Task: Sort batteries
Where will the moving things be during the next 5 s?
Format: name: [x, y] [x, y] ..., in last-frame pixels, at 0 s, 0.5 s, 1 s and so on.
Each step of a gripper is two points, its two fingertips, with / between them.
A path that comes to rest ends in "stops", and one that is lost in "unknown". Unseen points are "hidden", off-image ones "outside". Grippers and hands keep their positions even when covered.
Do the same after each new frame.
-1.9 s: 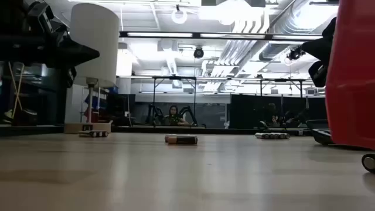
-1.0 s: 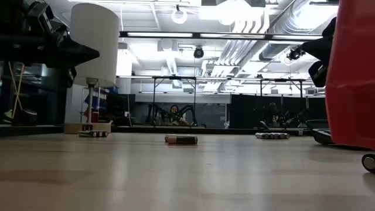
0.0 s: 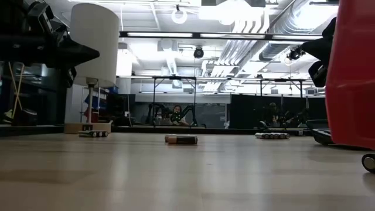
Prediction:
robot's right gripper: [302, 48]/[302, 48] [302, 48]/[302, 48] [302, 48]/[302, 48] [302, 48]/[302, 48] [302, 48]/[302, 48] [302, 48]/[302, 48] [302, 48]/[302, 48] [302, 48]/[302, 48] [302, 48]/[302, 48] [299, 49]/[299, 49] [288, 30]/[288, 30]

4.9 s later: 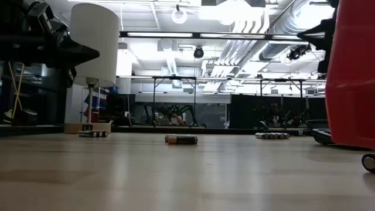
silver battery: [284, 136] [284, 136] [284, 136] [287, 136] [291, 136] [284, 131] [276, 98] [273, 75] hidden hidden hidden
robot's right gripper: [295, 34]/[295, 34] [281, 86]/[283, 87] [280, 124]/[289, 126] [282, 135]/[291, 136] [291, 139]/[298, 139] [287, 135]/[289, 135] [276, 107]/[277, 108] [311, 39]/[312, 42] outside outside outside

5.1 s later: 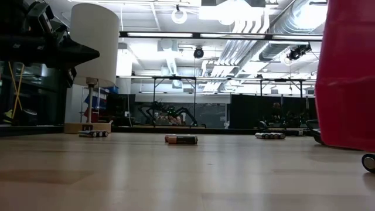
red plastic bin: [349, 76] [349, 76] [341, 89] [330, 102] [323, 113] [322, 117] [322, 117] [322, 117] [321, 117] [319, 117] [318, 118]
black battery: [371, 163] [371, 163] [371, 163] hidden hidden [273, 142] [254, 138] [244, 136] [236, 134] [232, 133] [231, 132]
copper and black battery: hidden hidden hidden hidden hidden hidden [271, 141] [258, 138] [246, 136] [240, 135] [238, 134]
copper and black battery: hidden hidden hidden hidden hidden hidden [281, 142] [267, 139] [255, 137] [248, 136] [247, 135]
robot's right gripper: outside outside outside outside outside outside outside [253, 73]/[263, 77] [236, 118]/[246, 121] [237, 133]/[246, 134] [239, 135]/[247, 135]

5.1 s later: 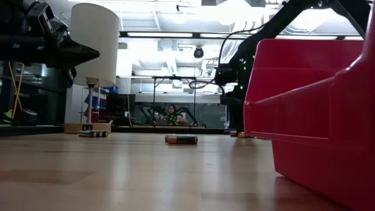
robot's right gripper: [239, 132]/[246, 132] [253, 126]/[260, 126] [266, 126]/[275, 125] [271, 119]/[283, 120] [266, 133]/[278, 132] [275, 137]/[282, 137] [282, 137]/[284, 137] [277, 89]/[278, 90] [184, 13]/[185, 18] outside outside

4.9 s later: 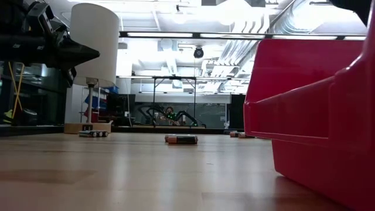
robot's right gripper: outside outside [227, 71]/[232, 75] [269, 117]/[281, 118] [274, 133]/[283, 132] [276, 137]/[284, 137] [284, 134]/[285, 134] [304, 23]/[303, 27] outside outside [190, 93]/[189, 98]

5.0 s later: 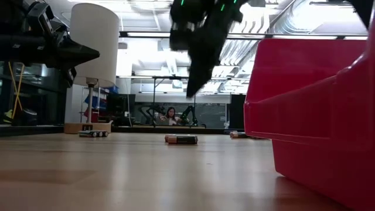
copper and black battery: [178, 139] [178, 139] [178, 139] [178, 139] [179, 139] [175, 116] hidden hidden hidden hidden hidden
robot's right gripper: [190, 93]/[189, 98] [186, 133]/[183, 132] [183, 129]/[181, 128] [179, 130]/[177, 129] [179, 142]/[178, 140] [173, 113]/[173, 113] outside outside outside [164, 26]/[168, 41] [239, 107]/[244, 109]

